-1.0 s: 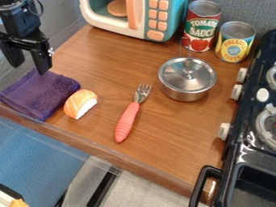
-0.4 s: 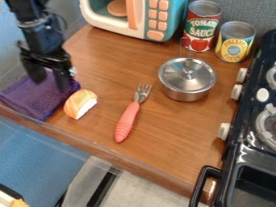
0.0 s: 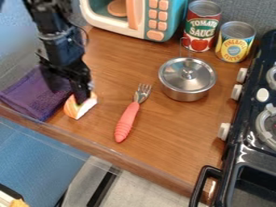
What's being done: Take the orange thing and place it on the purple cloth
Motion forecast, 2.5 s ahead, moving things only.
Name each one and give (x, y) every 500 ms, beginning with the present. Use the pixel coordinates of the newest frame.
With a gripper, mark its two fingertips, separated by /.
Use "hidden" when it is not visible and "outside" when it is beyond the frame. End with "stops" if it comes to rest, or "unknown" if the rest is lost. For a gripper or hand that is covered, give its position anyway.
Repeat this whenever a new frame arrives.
orange and white toy sushi: (80, 104) (81, 104) (74, 93) (50, 69) (22, 76) (22, 85)
black robot gripper: (57, 91)/(80, 103) (65, 104)/(88, 116) (60, 95)/(77, 104) (35, 72)/(53, 79) (9, 79)/(25, 86) (8, 87)/(25, 95)

